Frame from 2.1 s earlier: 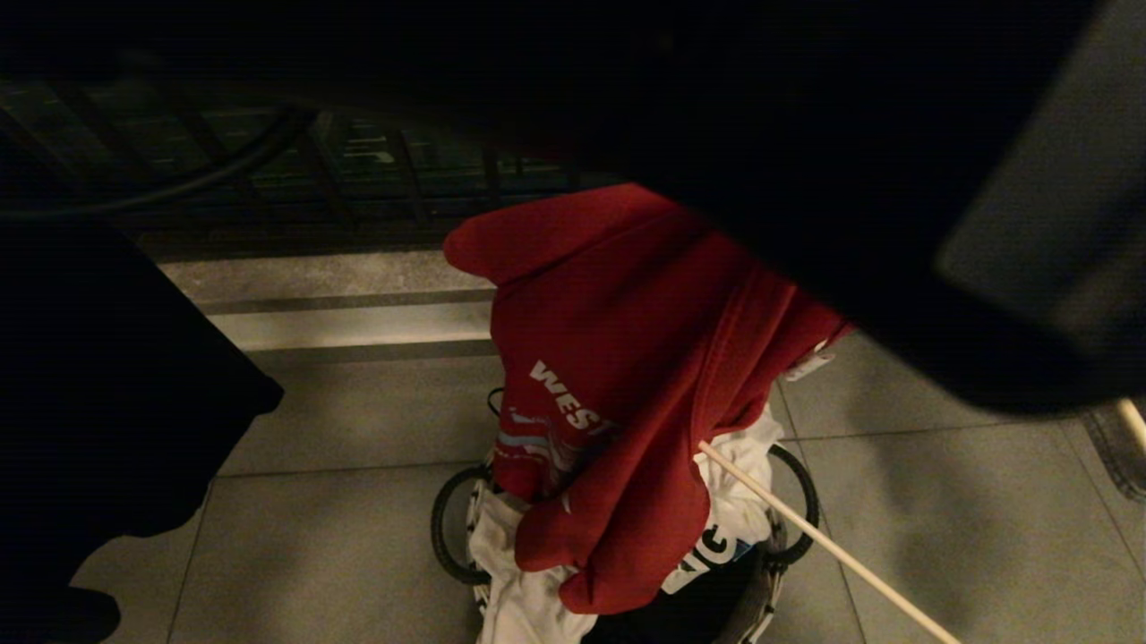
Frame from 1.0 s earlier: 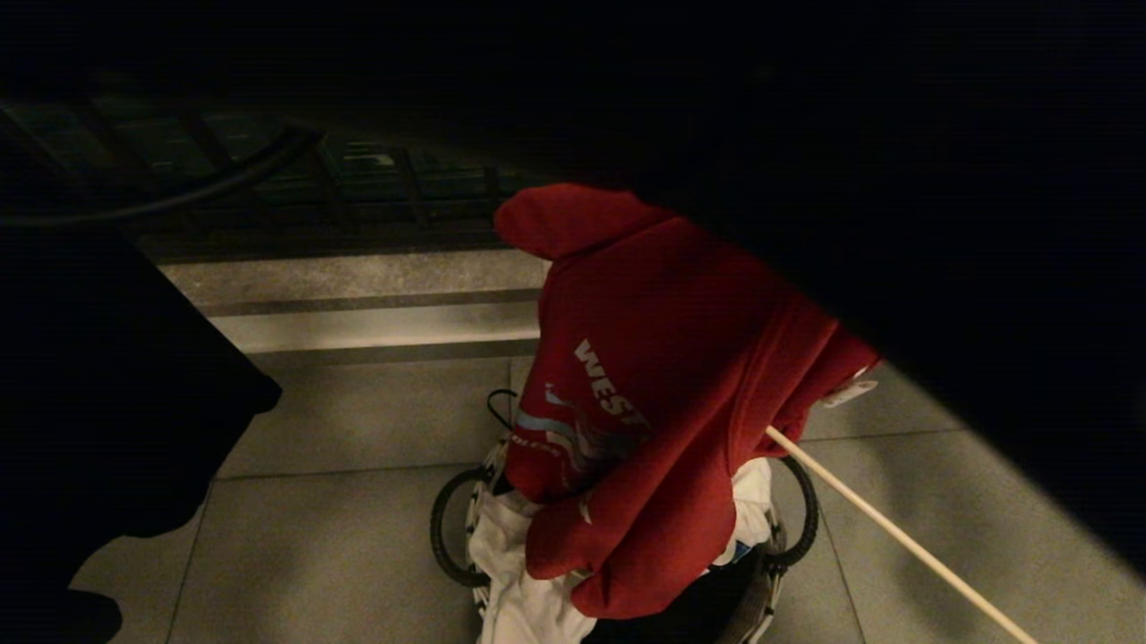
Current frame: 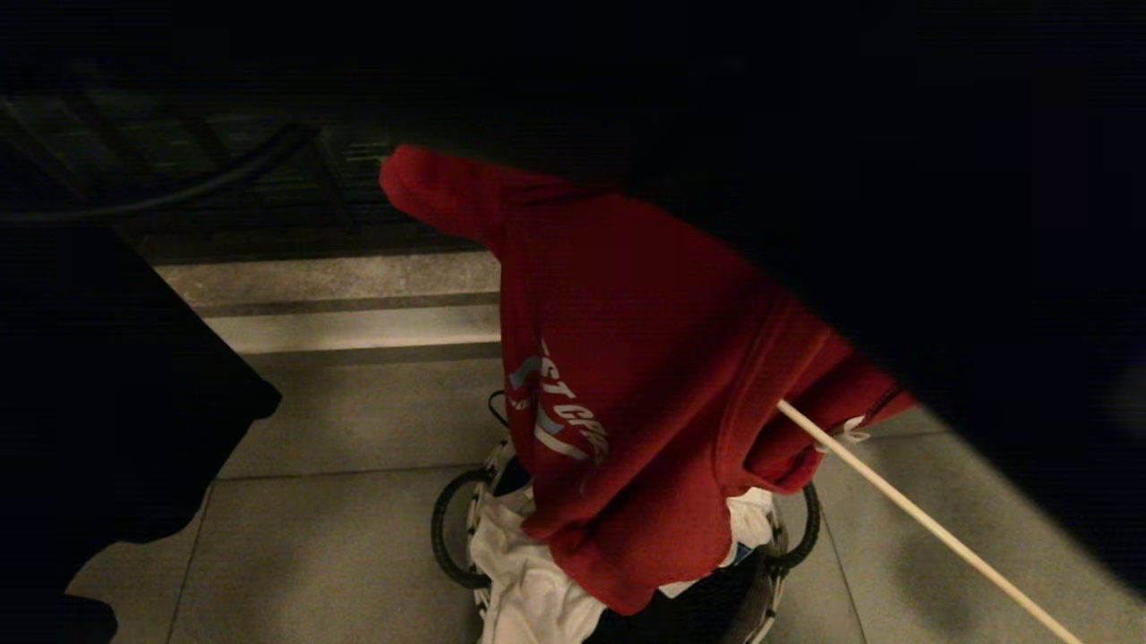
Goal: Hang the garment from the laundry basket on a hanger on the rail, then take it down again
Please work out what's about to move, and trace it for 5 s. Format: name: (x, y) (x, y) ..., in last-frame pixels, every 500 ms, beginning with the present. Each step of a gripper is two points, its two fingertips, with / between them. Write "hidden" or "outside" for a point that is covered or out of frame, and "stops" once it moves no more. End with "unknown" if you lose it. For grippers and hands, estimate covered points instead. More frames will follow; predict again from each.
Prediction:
red printed T-shirt: (659, 351) (628, 346) (617, 358) (636, 329) (633, 328) (629, 326) (621, 331) (608, 354) (600, 397) (600, 429) hidden
cream plastic hanger: (958, 358) (930, 358) (927, 361) (933, 335) (927, 333) (920, 331) (915, 329) (909, 335) (904, 340) hidden hidden
robot's left gripper: outside outside outside outside outside outside outside outside outside (997, 178)/outside (742, 79)/(768, 89)
robot's right gripper: outside outside outside outside outside outside outside/(1081, 634) (1090, 635)/(1078, 617) (1090, 629)/(1078, 612) (1083, 617)/(1071, 600) (1053, 602)/(1042, 586)

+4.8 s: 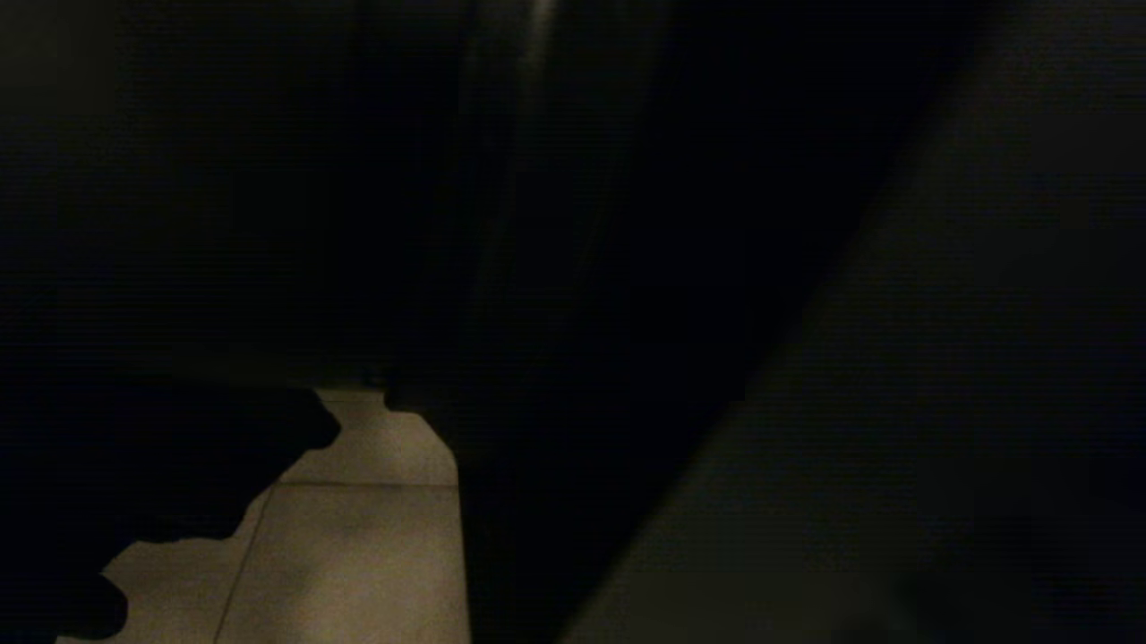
red printed T-shirt: hidden hidden (666, 318) (663, 321) (669, 316) (678, 306) (680, 293) (641, 238) (537, 188) (479, 170) (421, 152)
cream plastic hanger: hidden hidden (913, 313) (908, 316) (918, 311) (936, 305) (958, 297) (918, 218) (859, 143) (815, 85) (770, 27)
robot's left gripper: (1003, 100)/outside outside (246, 49)/(247, 52) (296, 97)/(299, 101) (337, 119)/(341, 123) (359, 125)/(364, 129) (326, 117)/(331, 121) (259, 65)/(264, 68) outside outside outside
robot's right gripper: (1066, 608)/(1055, 591) (1054, 607)/(1044, 590) (1019, 611)/(1010, 596) (1018, 611)/(1009, 596) (1031, 612)/(1021, 597) (1053, 615)/(1043, 599) (1076, 625)/(1064, 608) (1060, 578)/(1045, 559) (1081, 588)/(1056, 563) outside outside/(1119, 376)

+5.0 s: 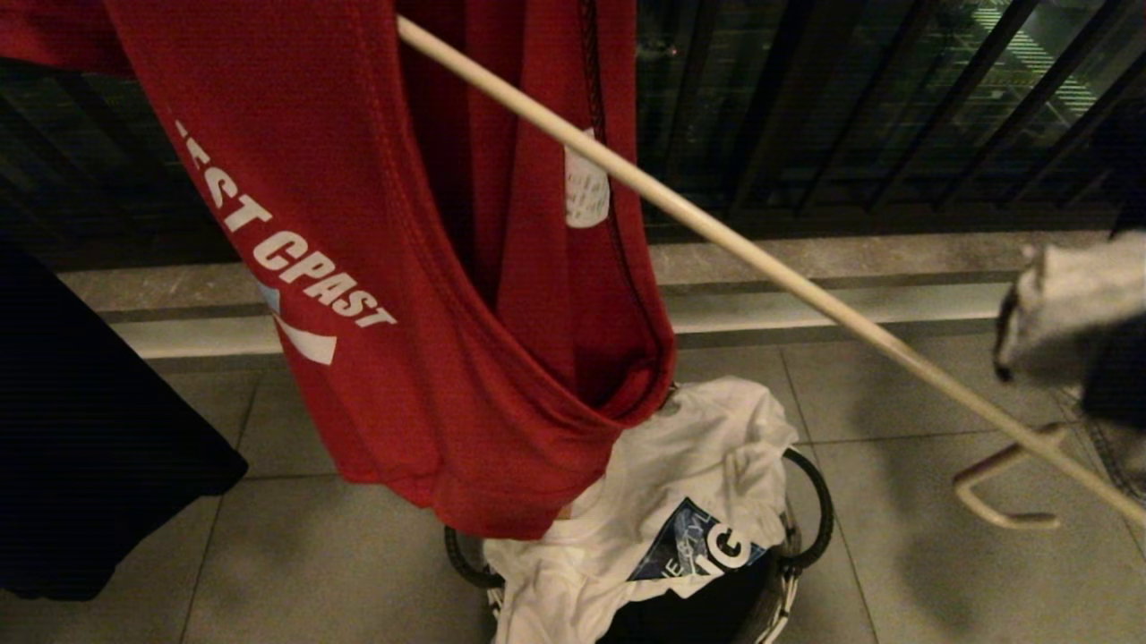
red printed T-shirt: (421, 152) (501, 85) (539, 63) (556, 63) (577, 57) (584, 56) (580, 57) (577, 51) (561, 47) (568, 39) (592, 39)
cream plastic hanger: (770, 27) (904, 13) (977, 15) (1019, 23) (1044, 27) (1051, 27) (1056, 27) (1065, 27) (1081, 27) (1083, 26) (1064, 21)
robot's left gripper: outside outside outside outside outside outside/(671, 9) outside/(650, 22) outside outside outside outside
robot's right gripper: outside/(1119, 376) (1079, 35)/(1036, 42) outside stops

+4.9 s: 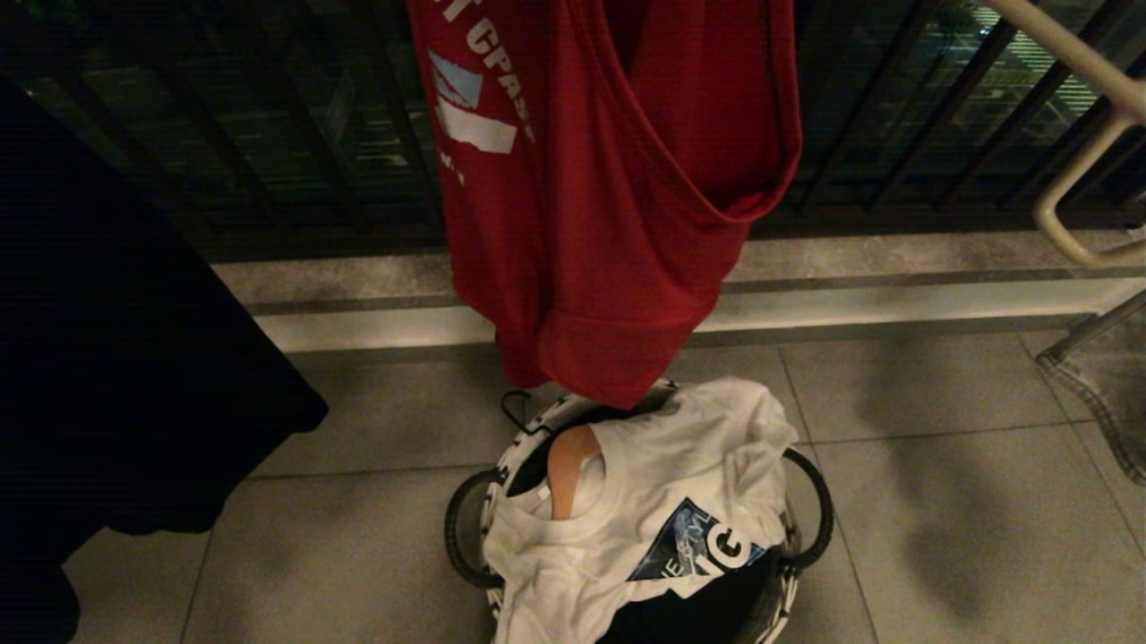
red printed T-shirt: (595, 39) (577, 40) (580, 46) (577, 46) (573, 46) (539, 40) (500, 33) (474, 35) (489, 72) (484, 105) (488, 136)
cream plastic hanger: (1065, 21) (1053, 21) (1060, 21) (1062, 21) (1063, 21) (1057, 21) (1049, 21) (1032, 21) (988, 21) (974, 21) (989, 21)

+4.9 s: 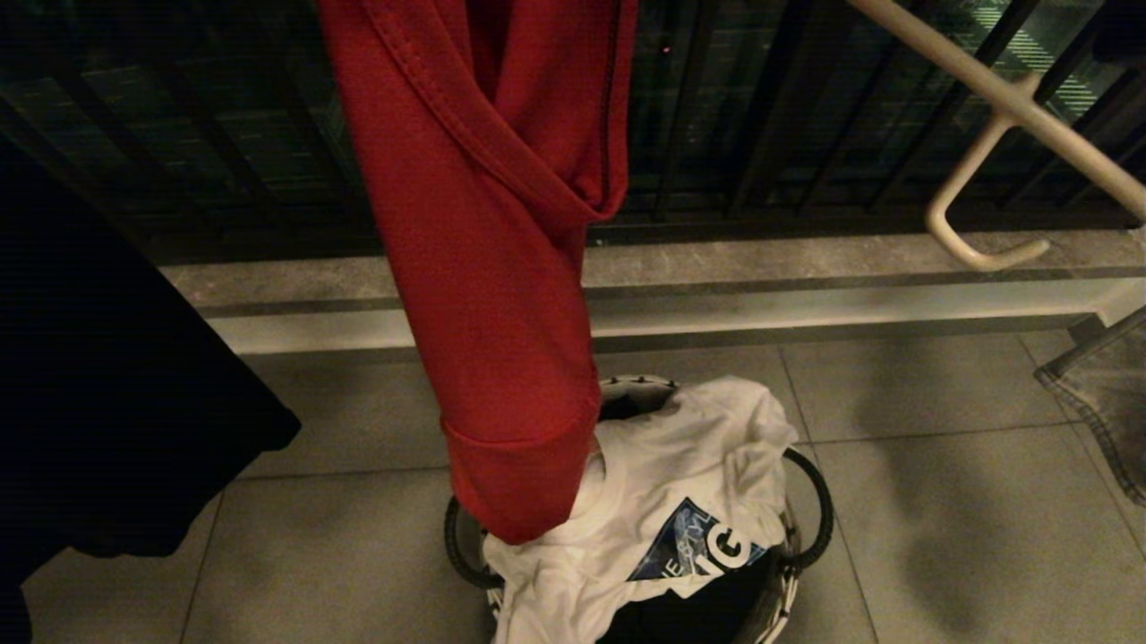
red printed T-shirt: (487, 134) (495, 149) (501, 158) (498, 136) (495, 113) (467, 102) (419, 107) (423, 107) (446, 107) (469, 107) (502, 117)
cream plastic hanger: (988, 21) (990, 21) (990, 21) (971, 21) (952, 21) (905, 23) (838, 29) (844, 31) (880, 27) (915, 23) (922, 37)
robot's left gripper: outside outside outside (333, 210)/(408, 326) outside outside outside outside outside outside outside

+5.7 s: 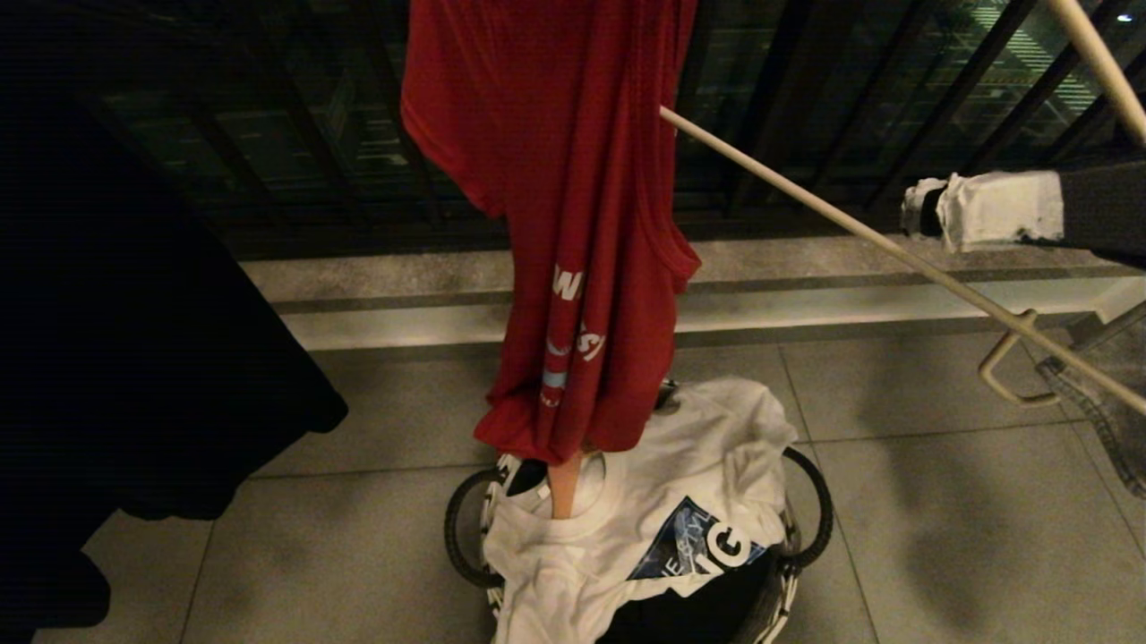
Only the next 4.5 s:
red printed T-shirt: (562, 143) (578, 167) (583, 161) (581, 139) (583, 132) (588, 137) (594, 142) (591, 173) (583, 213) (564, 245)
cream plastic hanger: (895, 80) (875, 121) (882, 106) (903, 64) (917, 43) (924, 40) (930, 36) (934, 39) (944, 49) (941, 64)
robot's left gripper: (227, 30)/(232, 35) (352, 156)/(356, 160) (364, 208)/(368, 211) (327, 204)/(331, 207) (312, 208)/(316, 211) (301, 163)/(305, 166) (289, 151)/(294, 154) (277, 151)/(282, 154) (274, 158)/(279, 162) (272, 163)/(277, 166)
robot's right gripper: (952, 227)/(939, 225) (914, 277)/(906, 274) (914, 240)/(906, 238) (963, 160)/(953, 160) (980, 129)/(969, 130) (1024, 133)/(1011, 134) (1033, 134)/(1019, 135) (1040, 134)/(1026, 135) (1042, 133)/(1028, 134) (1030, 137)/(1016, 137)

